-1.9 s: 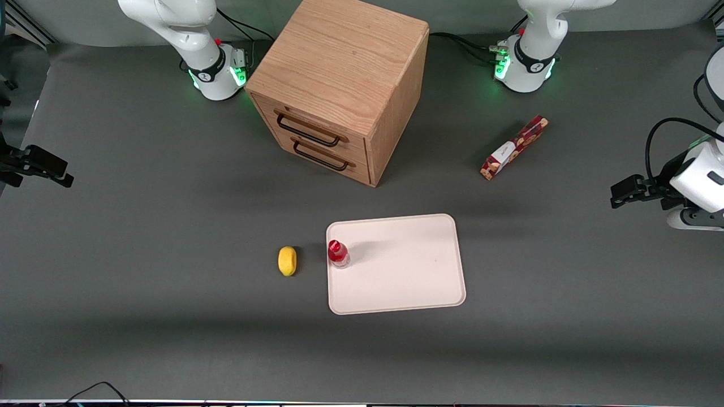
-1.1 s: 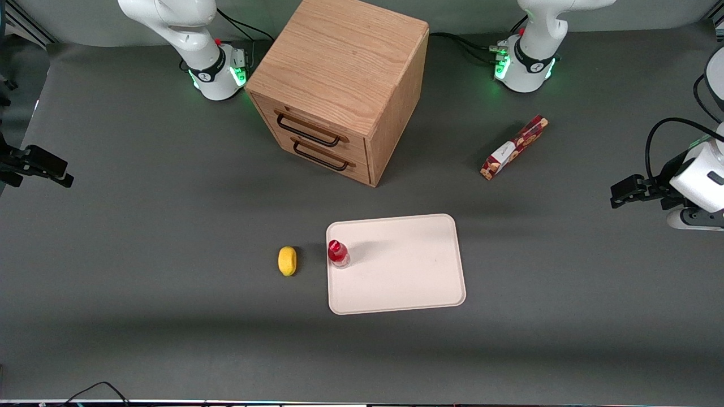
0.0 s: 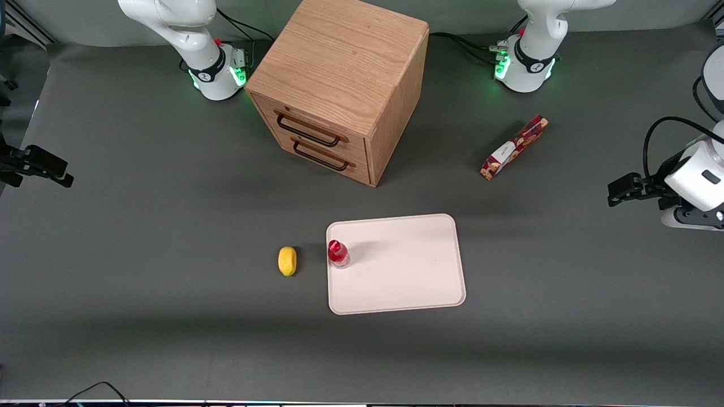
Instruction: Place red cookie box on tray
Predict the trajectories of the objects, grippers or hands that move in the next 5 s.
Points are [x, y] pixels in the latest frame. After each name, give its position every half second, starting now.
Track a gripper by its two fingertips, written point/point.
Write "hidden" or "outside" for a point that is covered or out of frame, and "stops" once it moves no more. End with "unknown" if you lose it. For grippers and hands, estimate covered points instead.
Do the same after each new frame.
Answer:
gripper: [612, 202]/[658, 205] [608, 196]/[654, 199] [573, 181]/[614, 192] [556, 167]/[593, 182] [546, 154]/[578, 171] [527, 149]/[555, 166] [511, 138]/[537, 155] [510, 135]/[535, 151] [501, 130]/[525, 146] [497, 137]/[520, 153] [497, 133]/[519, 150]

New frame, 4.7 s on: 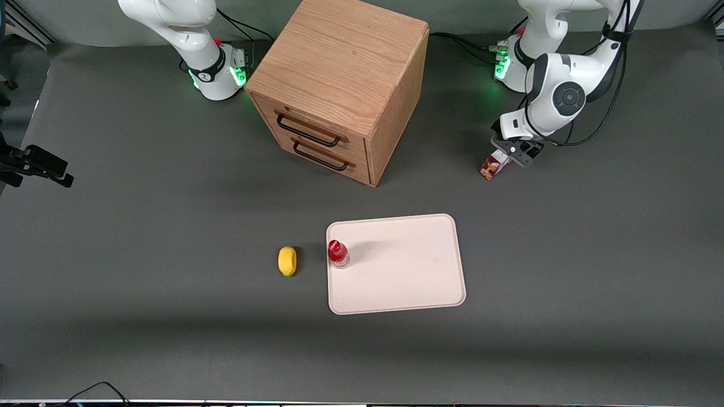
red cookie box: [514, 147] [514, 148] [514, 150] [520, 151] [536, 154] [553, 157] [534, 172] [489, 209] [461, 237] [449, 247] [443, 252]
gripper: [496, 136]/[519, 153] [497, 134]/[518, 149] [505, 142]/[509, 145] [507, 151]/[509, 153] [521, 159]/[523, 161] [554, 152]/[557, 154] [523, 168]/[526, 169] [483, 208]/[486, 208] [453, 239]/[456, 238] [441, 248]/[444, 248] [436, 250]/[447, 250]

